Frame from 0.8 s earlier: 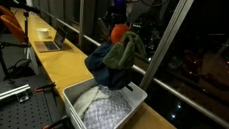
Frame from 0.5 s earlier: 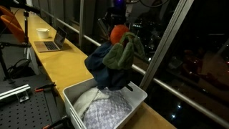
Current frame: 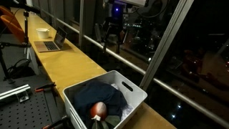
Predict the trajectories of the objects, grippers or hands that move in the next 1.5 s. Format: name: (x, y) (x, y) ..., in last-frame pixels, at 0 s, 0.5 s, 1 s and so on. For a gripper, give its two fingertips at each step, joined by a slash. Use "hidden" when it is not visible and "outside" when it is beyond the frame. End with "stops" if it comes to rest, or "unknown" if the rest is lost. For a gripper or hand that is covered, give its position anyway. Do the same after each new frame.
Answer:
gripper: (118, 54)/(106, 53) (119, 55)/(99, 53) stops

